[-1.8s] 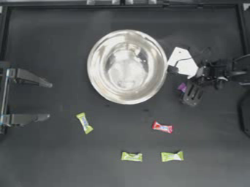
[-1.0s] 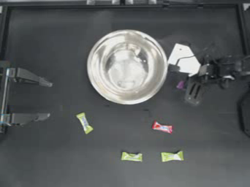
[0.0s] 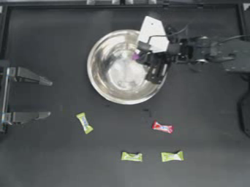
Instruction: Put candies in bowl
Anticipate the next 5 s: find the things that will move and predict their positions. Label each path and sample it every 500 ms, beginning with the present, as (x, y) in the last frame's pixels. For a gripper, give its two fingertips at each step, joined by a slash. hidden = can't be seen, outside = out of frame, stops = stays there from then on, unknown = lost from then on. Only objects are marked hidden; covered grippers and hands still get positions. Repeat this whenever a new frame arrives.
purple wrapped candy: (142, 60) (132, 61) (128, 59) (123, 57) stops
left gripper: (52, 84)/(50, 114) (52, 84)/(51, 114) (52, 86)/(51, 115) (52, 89)/(50, 116) (62, 90)/(61, 116) (71, 92)/(68, 118) (78, 98)/(73, 121) (84, 105)/(77, 125) (89, 111)/(81, 128) (88, 114)/(81, 129) (88, 117)/(82, 128)
right gripper: (140, 57)/(138, 61) (131, 59)/(129, 63) (147, 54)/(145, 68) (163, 49)/(161, 73) (189, 55)/(187, 82) (198, 62)/(197, 89) (199, 64)/(198, 91) (199, 64)/(198, 91) (198, 64)/(198, 91) (196, 65)/(195, 92) (193, 66)/(193, 92)

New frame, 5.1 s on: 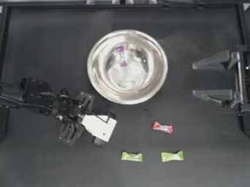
green wrapped candy: hidden hidden hidden hidden (124, 66) (122, 52) (127, 70) stops
left gripper: (87, 118)/(82, 127) (86, 120)/(84, 125) (90, 116)/(88, 121) (104, 92)/(103, 97) (123, 62)/(122, 66) (122, 50)/(122, 55) (126, 52)/(124, 70) (113, 66)/(111, 87) (101, 80)/(99, 105) (90, 87)/(88, 114) (84, 84)/(83, 111)
right gripper: (193, 66)/(193, 93) (193, 66)/(193, 93) (193, 66)/(193, 92) (191, 67)/(190, 93) (186, 68)/(186, 94) (186, 68)/(186, 94) (186, 68)/(186, 94) (186, 71)/(185, 96) (187, 74)/(185, 99) (180, 83)/(177, 107) (173, 96)/(169, 119)

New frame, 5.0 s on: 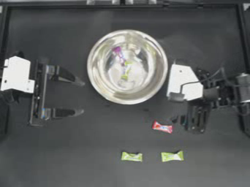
red wrapped candy: (162, 127) (162, 127) (162, 127) (162, 127) (162, 127) (160, 125) (158, 123) (154, 115) (145, 83) (137, 58) (134, 61)
right gripper: (173, 96)/(169, 119) (168, 107)/(164, 127) (165, 116)/(160, 132) (163, 120)/(158, 135) (161, 122)/(157, 134) (159, 121)/(156, 130) (157, 119)/(155, 126) (153, 112)/(152, 117) (145, 81)/(143, 85) (137, 56)/(135, 60) (135, 58)/(131, 65)

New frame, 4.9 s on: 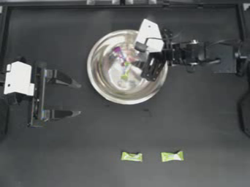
right gripper: (134, 59)/(131, 63) (141, 53)/(135, 72) (158, 69)/(154, 94) (170, 89)/(167, 115) (177, 108)/(176, 134) (174, 126)/(174, 149) (171, 145)/(171, 164) (170, 150)/(171, 164) (169, 152)/(170, 162) (169, 154)/(170, 160) (163, 135)/(163, 140)

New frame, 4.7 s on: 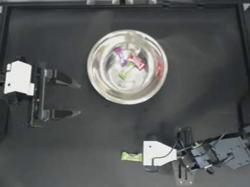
green wrapped candy: hidden hidden hidden (141, 66) (132, 63) (130, 75) (129, 77) stops
right gripper: (169, 154)/(170, 159) (160, 124)/(159, 129) (150, 95)/(149, 100) (140, 65)/(139, 70) (131, 61)/(130, 66) (130, 54)/(125, 74) (142, 58)/(138, 82) (151, 73)/(149, 99) (160, 89)/(159, 116) (169, 105)/(169, 133) (157, 119)/(158, 146)

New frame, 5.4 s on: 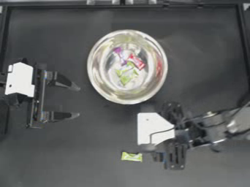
green wrapped candy: (132, 157) (132, 157) (132, 157) hidden hidden hidden hidden (128, 114) (128, 88) (129, 63) (126, 72)
left gripper: (80, 89)/(79, 114) (79, 90)/(79, 115) (78, 90)/(77, 116) (77, 90)/(76, 115) (76, 90)/(75, 115) (75, 90)/(74, 115) (73, 90)/(73, 115) stops
right gripper: (143, 131)/(145, 155) (133, 143)/(134, 162) (128, 149)/(129, 166) (127, 151)/(128, 163) (127, 153)/(128, 161) (127, 150)/(127, 155) (128, 131)/(128, 136) (128, 111)/(128, 116) (128, 86)/(126, 91) (128, 60)/(125, 66) (127, 45)/(121, 65)

